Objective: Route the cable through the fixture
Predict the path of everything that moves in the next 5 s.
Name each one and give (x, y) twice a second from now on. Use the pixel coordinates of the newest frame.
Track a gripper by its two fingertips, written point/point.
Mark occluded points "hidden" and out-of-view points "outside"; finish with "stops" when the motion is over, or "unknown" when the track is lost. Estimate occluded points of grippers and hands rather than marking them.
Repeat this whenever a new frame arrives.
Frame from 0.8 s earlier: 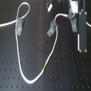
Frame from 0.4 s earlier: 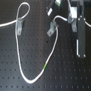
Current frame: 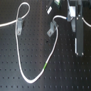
white cable: (39, 39) (39, 39) (39, 38) (39, 38) (39, 38) (39, 38) stops
robot gripper: (69, 21)/(70, 19) (68, 22)/(69, 20) (67, 23)/(68, 21) (66, 23)/(68, 21) (67, 23)/(68, 21) (67, 22)/(69, 20) (67, 22)/(68, 20) (66, 22)/(68, 20) (65, 22)/(67, 20) stops

